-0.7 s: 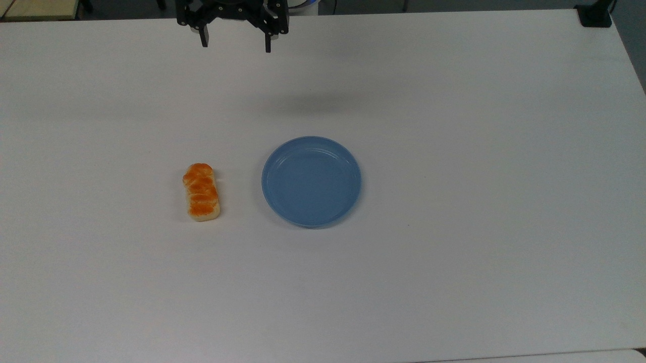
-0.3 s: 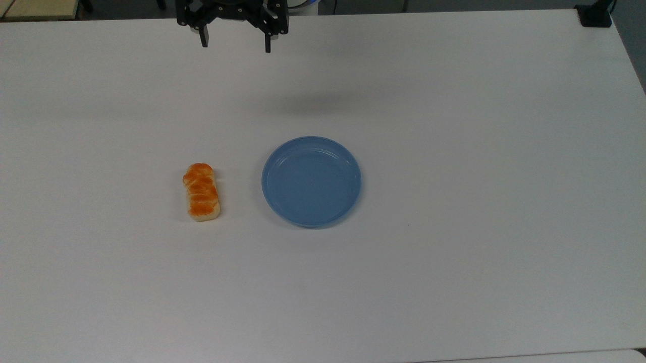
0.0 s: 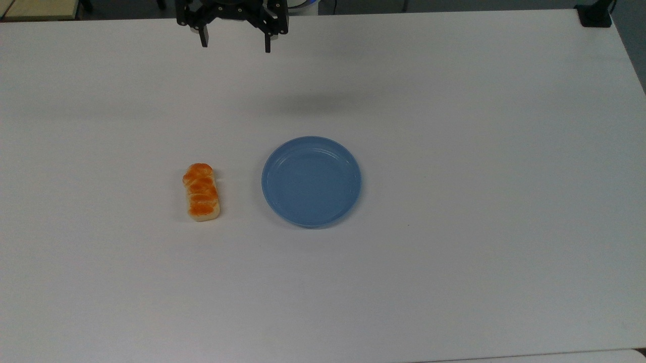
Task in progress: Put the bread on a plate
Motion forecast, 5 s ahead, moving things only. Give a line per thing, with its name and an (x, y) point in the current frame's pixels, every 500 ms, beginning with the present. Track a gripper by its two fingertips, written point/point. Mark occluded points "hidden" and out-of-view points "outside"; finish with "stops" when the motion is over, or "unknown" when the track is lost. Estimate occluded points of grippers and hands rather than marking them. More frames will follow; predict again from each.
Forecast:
golden bread roll: (202, 192) (202, 192) (202, 192) (202, 192) (202, 192) (202, 192) (202, 192) (200, 194) (202, 188) (256, 173) (300, 173)
gripper: (208, 42)/(264, 47) (207, 42)/(263, 47) (198, 45)/(254, 48) (176, 77)/(231, 79) (166, 134)/(217, 135) (175, 169)/(222, 168) (174, 189)/(218, 189) (189, 200)/(212, 201) (185, 197)/(208, 199) (244, 174)/(267, 173) (303, 172)/(326, 173)

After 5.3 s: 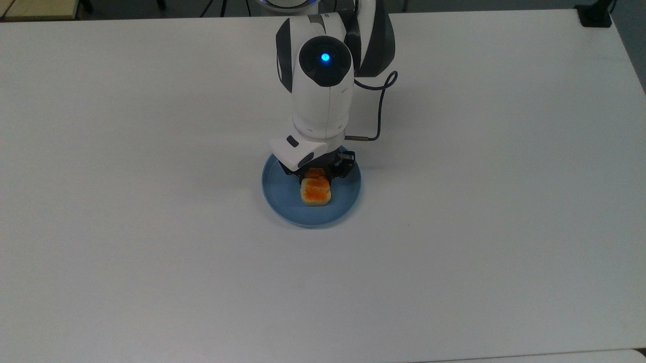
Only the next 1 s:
gripper: (303, 183)/(328, 184) (291, 179)/(336, 182) (239, 82)/(292, 86)

